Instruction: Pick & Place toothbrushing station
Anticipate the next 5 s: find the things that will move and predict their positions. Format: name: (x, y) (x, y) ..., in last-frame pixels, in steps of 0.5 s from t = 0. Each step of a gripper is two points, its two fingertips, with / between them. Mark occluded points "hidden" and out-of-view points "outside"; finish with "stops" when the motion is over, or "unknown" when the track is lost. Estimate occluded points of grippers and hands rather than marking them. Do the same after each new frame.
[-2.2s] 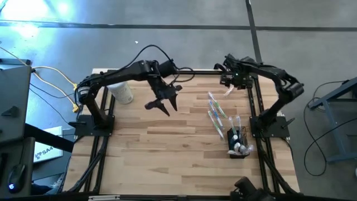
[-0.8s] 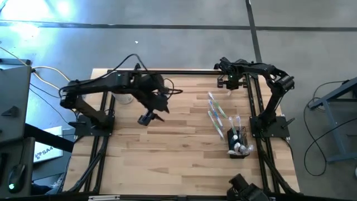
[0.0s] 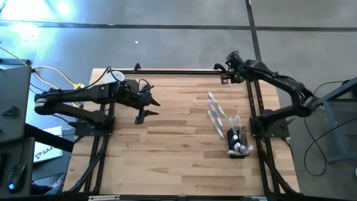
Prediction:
pink wrapped toothbrush: (231, 70) (226, 69) (207, 101) (194, 117) (187, 121) (186, 123) (187, 127) (184, 128) (181, 130) (182, 128) (184, 127)
robot's left gripper: (160, 106)/(159, 114) (164, 110)/(162, 118) (167, 112)/(165, 119) (171, 117)/(169, 122) (180, 121)/(178, 124) (185, 120)/(184, 123) (186, 115)/(185, 118) (184, 117)/(184, 118) (179, 121)/(179, 121) (182, 124)/(182, 125) (184, 124)/(184, 125)
robot's right gripper: (233, 79)/(233, 79) (227, 83)/(227, 83) (208, 115)/(208, 115) (196, 132)/(196, 132) (191, 131)/(191, 131) (190, 132)/(190, 132) (190, 135)/(190, 135) (190, 136)/(190, 136) (193, 127)/(195, 122) (190, 128)/(191, 123) (183, 129)/(183, 123)

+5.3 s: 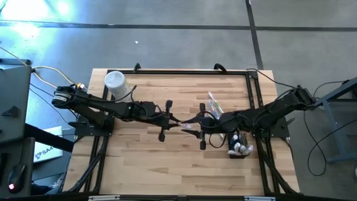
pink wrapped toothbrush: (185, 126) (187, 125) (193, 123) (214, 115) (228, 114) (234, 115) (240, 117) (242, 114) (244, 120) (245, 122) (243, 124)
robot's left gripper: (184, 124)/(184, 125) (184, 125)/(183, 126) (184, 123)/(182, 129) (181, 119)/(179, 128) (177, 120)/(175, 129) stops
robot's right gripper: (181, 130)/(181, 124) (181, 129)/(181, 129) (186, 130)/(186, 130) (214, 113)/(214, 113) (225, 111)/(225, 111) (237, 109)/(237, 108) (239, 118)/(239, 117) (239, 113)/(239, 113) (244, 116)/(244, 116) (245, 120)/(246, 120) (242, 118)/(242, 117)

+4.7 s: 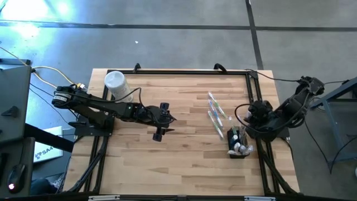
pink wrapped toothbrush: (245, 122) (242, 124) (240, 126) stops
robot's left gripper: (177, 120)/(175, 129) (176, 121)/(173, 130) (175, 121)/(173, 130) (175, 120)/(173, 130) (175, 120)/(173, 130) (175, 120)/(173, 130) (175, 121)/(173, 130) (175, 121)/(173, 130) (175, 121)/(173, 130) (174, 119)/(173, 128) (171, 115)/(170, 124)
robot's right gripper: (244, 119)/(244, 119) (241, 118)/(241, 117) (241, 119)/(242, 118) (239, 123)/(239, 123) (238, 125)/(238, 124) (240, 126)/(241, 125) (242, 127)/(246, 124) (244, 126)/(246, 125) (241, 112)/(241, 112) (229, 109)/(229, 109) (211, 94)/(211, 94)

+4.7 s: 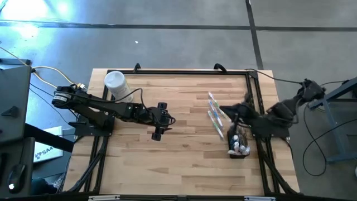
green wrapped toothbrush: (218, 105) (218, 105) (218, 105) (218, 105) (218, 105) (218, 106) (217, 106) (216, 107) (211, 102) (222, 114) (229, 123)
robot's left gripper: (174, 119)/(172, 128) (168, 114)/(167, 123) (164, 114)/(163, 123) stops
robot's right gripper: (219, 108)/(219, 108) (206, 92)/(207, 91) (207, 92)/(212, 88) (210, 97)/(214, 94) (212, 97)/(215, 95) (211, 98)/(215, 96) (211, 100)/(214, 99) (210, 100)/(210, 100) (200, 97)/(200, 97) (217, 110)/(217, 109) (224, 118)/(224, 117)

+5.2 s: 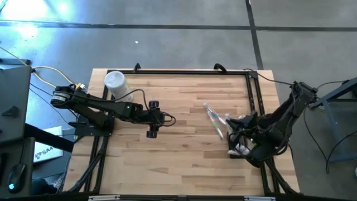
green wrapped toothbrush: (230, 126) (233, 123) (233, 123) (231, 126) (233, 127) (234, 128) (235, 128) stops
robot's right gripper: (226, 119)/(226, 118) (230, 114)/(230, 114) (230, 113)/(230, 113) (227, 117)/(227, 117) (231, 119)/(231, 118) (232, 120)/(232, 119) (231, 120)/(233, 119) (231, 121)/(235, 118) (234, 112)/(237, 111) (230, 119)/(231, 118) (222, 120)/(223, 118)

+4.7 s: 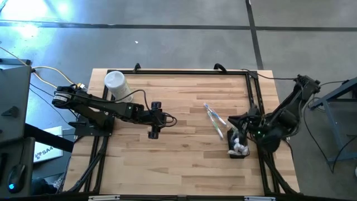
blue wrapped toothbrush: (215, 114) (215, 114) (215, 114) (215, 114) (215, 114) (215, 114) (215, 114) (215, 113) (213, 110) (215, 114) (224, 127)
robot's right gripper: (228, 118)/(228, 117) (219, 109)/(219, 107) (211, 103)/(215, 97) (211, 103)/(215, 98) (212, 112)/(216, 107) (213, 114)/(217, 109) (212, 116)/(215, 112) (213, 112)/(214, 112) (204, 106)/(204, 106) (212, 109)/(212, 109) (224, 125)/(224, 125)

